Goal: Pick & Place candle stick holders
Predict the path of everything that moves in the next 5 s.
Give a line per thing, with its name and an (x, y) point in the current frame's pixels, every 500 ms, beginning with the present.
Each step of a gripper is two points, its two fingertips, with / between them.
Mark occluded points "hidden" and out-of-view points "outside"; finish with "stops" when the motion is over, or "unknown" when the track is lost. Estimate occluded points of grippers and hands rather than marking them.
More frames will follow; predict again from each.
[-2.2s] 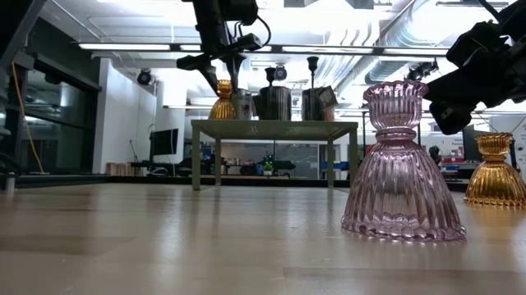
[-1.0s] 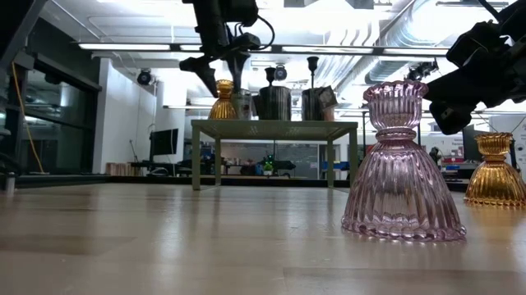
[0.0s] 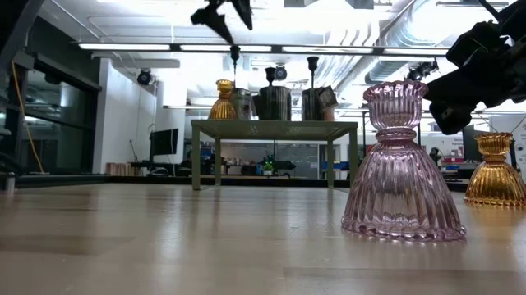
robot's left gripper: (232, 47)/(250, 35) (220, 15)/(235, 1) outside (164, 12)/outside (132, 32)/outside (112, 52)/(113, 11) (109, 49)/outside (97, 19)/outside outside (97, 6)/(96, 6) (107, 21)/(107, 21)
robot's right gripper: (425, 89)/(422, 93) (425, 89)/(422, 93) (421, 91)/(418, 95) (422, 89)/(419, 94) (419, 79)/(418, 83) (399, 35)/(399, 36) (394, 4)/(394, 5) outside outside outside outside

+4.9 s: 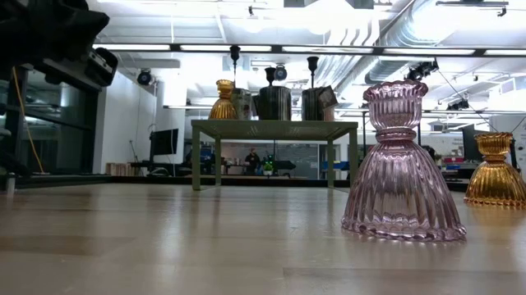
robot's left gripper: (106, 15)/(106, 15) (109, 25)/(109, 25) (120, 35)/(120, 35) (131, 80)/(131, 80) (129, 89)/(129, 89) stops
robot's right gripper: outside outside outside outside (365, 4)/(365, 4) (393, 21)/(399, 26) (402, 23)/(445, 57) (387, 50)/(445, 80) (362, 78)/(428, 100) (356, 106)/(424, 123) (365, 106)/(434, 122)

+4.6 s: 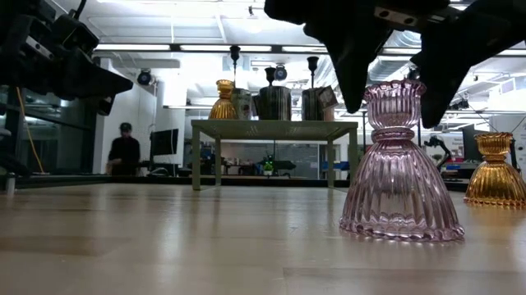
pink glass candlestick holder: (399, 162) (404, 162) (407, 161) (397, 129) (356, 82) (310, 51) (303, 48) (287, 53) (278, 78) (288, 91) (290, 93)
robot's right gripper: (360, 107)/(428, 122) (366, 107)/(433, 122) (376, 108)/(420, 118) (374, 82)/(413, 95) (340, 33)/(370, 51) (312, 12)/(331, 31) (308, 15)/(322, 32) (287, 27)/(301, 39) (270, 58)/(284, 67) (285, 74)/(300, 81) (288, 77)/(303, 83)

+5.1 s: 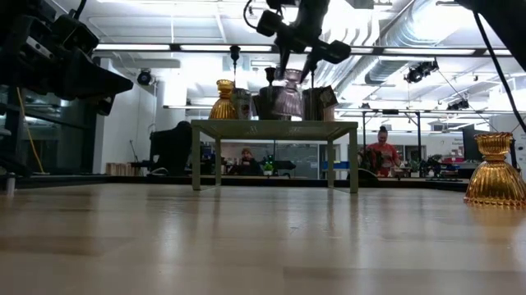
pink glass candlestick holder: (288, 93) (286, 95) (298, 99) stops
robot's right gripper: (284, 76)/(298, 82) (280, 77)/(295, 83) (290, 83)/(304, 88) (292, 87)/(307, 91) (288, 88)/(304, 93) (288, 90)/(304, 95) (286, 89)/(305, 95) (286, 80)/(307, 87) (317, 47)/(338, 54) (377, 52)/(405, 56) (451, 56)/(489, 57)

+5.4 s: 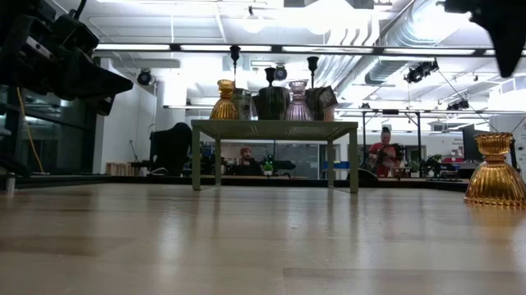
amber glass candlestick holder: (496, 170) (496, 170) (495, 170) (491, 171) (478, 172) (468, 172) (463, 173) (459, 167) (429, 130) (398, 93) (348, 80)
robot's right gripper: (507, 76)/outside outside (504, 164)/outside (480, 172)/(512, 172) (455, 160)/(485, 159) (441, 156)/(471, 155) (442, 156)/(462, 155) (445, 157)/(461, 156) (442, 144)/(456, 144) (390, 86)/(401, 87) (337, 68)/(346, 69)

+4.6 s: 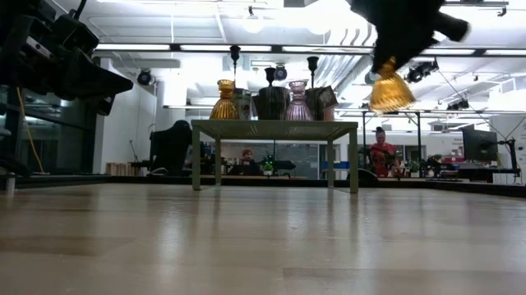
amber glass candlestick holder: (390, 84) (342, 83) (332, 95) (326, 101) stops
robot's right gripper: (377, 74)/(388, 75) (331, 74)/(340, 76) (323, 92)/(332, 92) (314, 97)/(323, 98) (314, 98)/(323, 99) (314, 99)/(324, 100) (315, 99)/(325, 100) (315, 99)/(325, 100) (315, 99)/(325, 100) (312, 99)/(328, 101) (313, 95)/(330, 99)

